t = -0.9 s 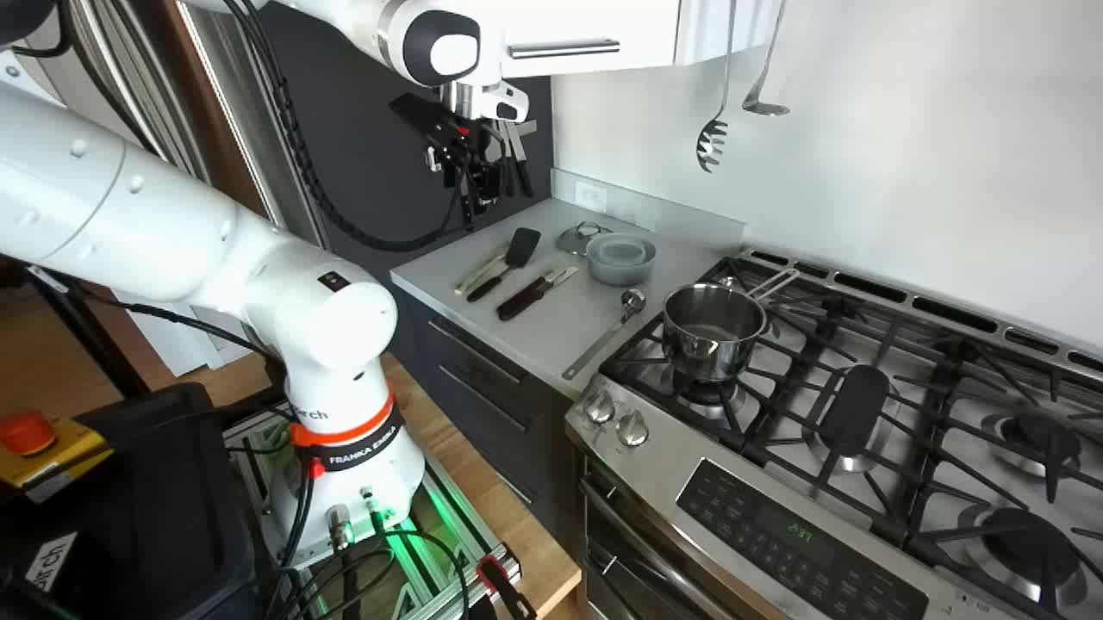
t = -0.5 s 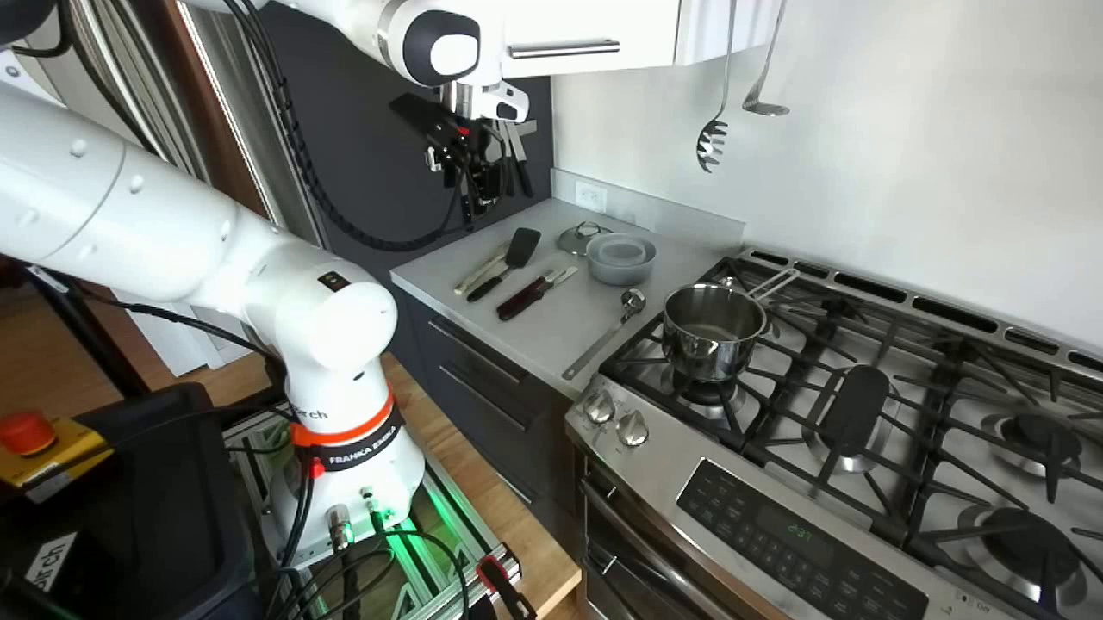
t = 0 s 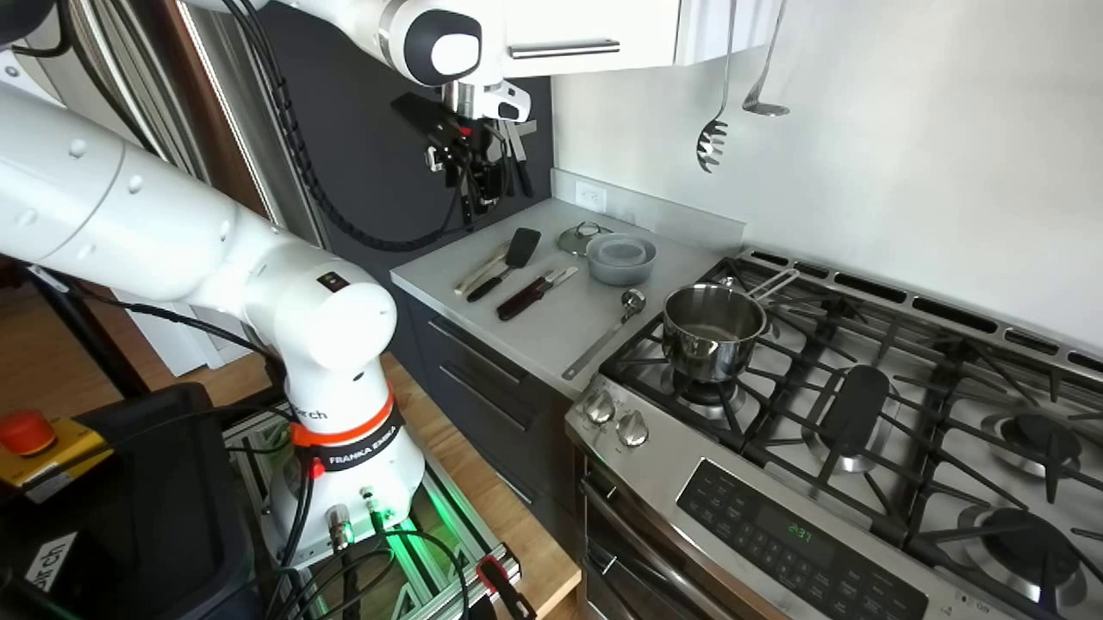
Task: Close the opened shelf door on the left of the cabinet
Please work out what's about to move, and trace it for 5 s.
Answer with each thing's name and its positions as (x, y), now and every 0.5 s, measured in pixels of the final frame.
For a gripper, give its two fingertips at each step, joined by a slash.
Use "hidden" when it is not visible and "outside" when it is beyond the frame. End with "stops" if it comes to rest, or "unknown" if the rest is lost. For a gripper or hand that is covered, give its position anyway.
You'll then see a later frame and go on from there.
gripper: (482, 215)/(453, 191) (511, 211)/(484, 183) (527, 205)/(499, 173) (516, 185)/(495, 138) (515, 176)/(496, 126) (519, 126)/(500, 69) (522, 75)/(507, 10) (524, 68)/(512, 4) (523, 67)/(514, 4) (518, 61)/outside (516, 58)/outside

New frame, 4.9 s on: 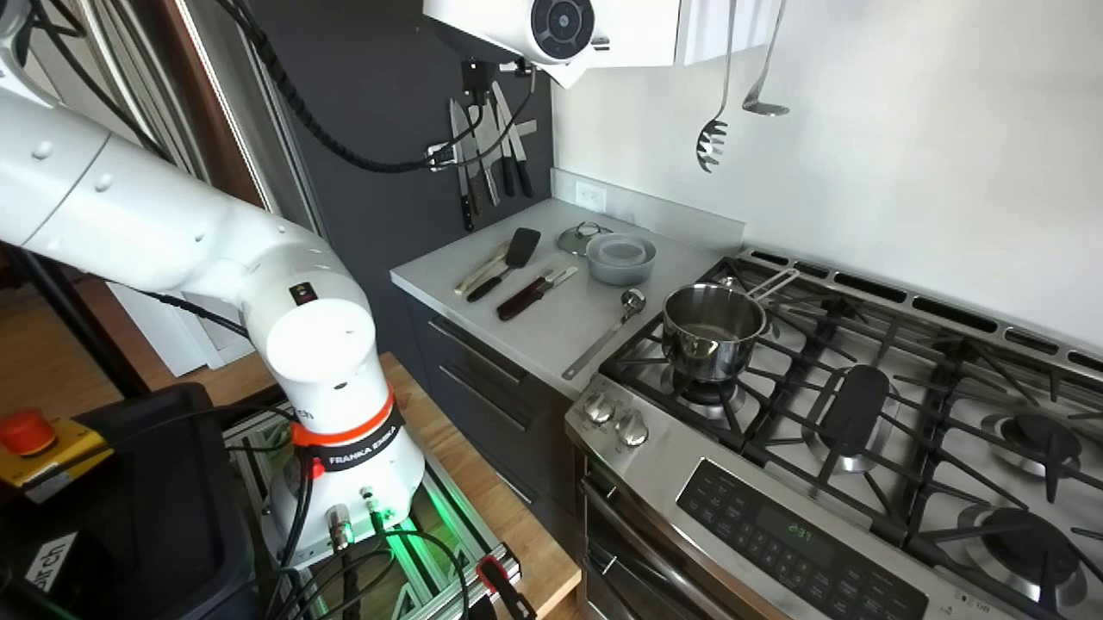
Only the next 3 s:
gripper: (516, 58)/outside (519, 55)/outside (531, 47)/outside (548, 62)/(534, 7) (556, 56)/(531, 5) (557, 47)/(520, 6) (544, 40)/(497, 8)

